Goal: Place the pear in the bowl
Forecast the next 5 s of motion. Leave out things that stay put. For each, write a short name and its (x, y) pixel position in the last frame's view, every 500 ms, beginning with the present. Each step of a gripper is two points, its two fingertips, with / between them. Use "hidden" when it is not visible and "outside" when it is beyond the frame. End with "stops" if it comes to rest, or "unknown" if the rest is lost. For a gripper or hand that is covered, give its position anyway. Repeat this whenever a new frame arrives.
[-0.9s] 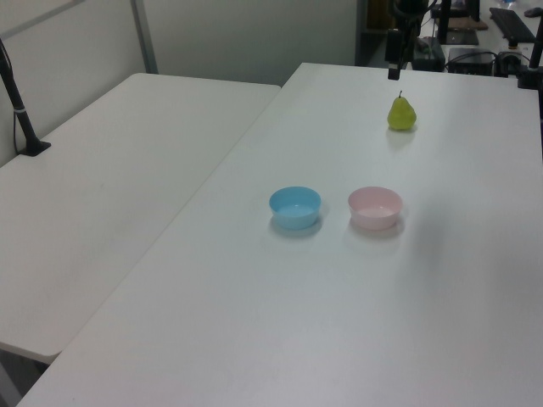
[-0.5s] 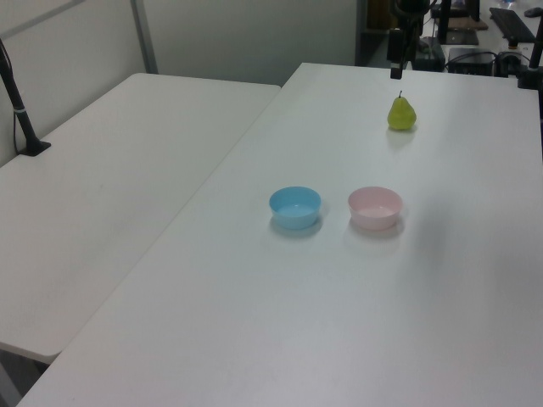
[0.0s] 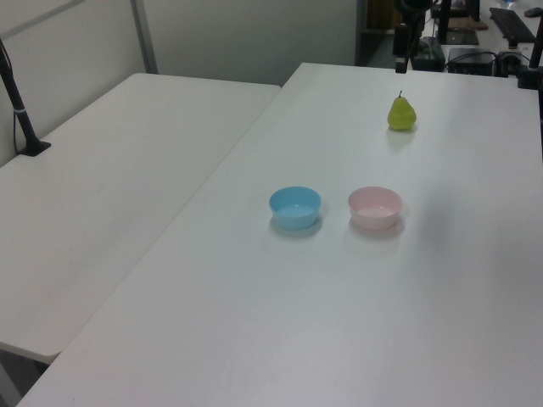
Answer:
green pear: (401, 114) (401, 114) (401, 114) (401, 114) (401, 114) (401, 114) (401, 113) (401, 107) (390, 108) (386, 129) (380, 167)
gripper: (412, 56)/(402, 72) (419, 46)/(410, 61) (423, 41)/(413, 55) (424, 50)/(414, 66) (423, 69)/(416, 84) (414, 92)/(408, 108) (410, 106)/(405, 119) (408, 105)/(404, 116) (398, 97)/(394, 109) (392, 124)/(388, 137) (387, 161)/(384, 176)

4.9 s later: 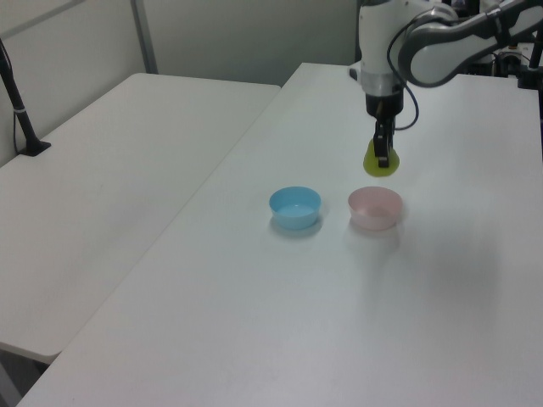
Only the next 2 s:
green pear: (381, 158) (377, 189) (372, 201) (378, 202) (378, 202)
gripper: (388, 150)/(384, 164) (383, 181)/(380, 198) (377, 188)/(374, 208) (373, 164)/(368, 189) (396, 95)/(386, 117)

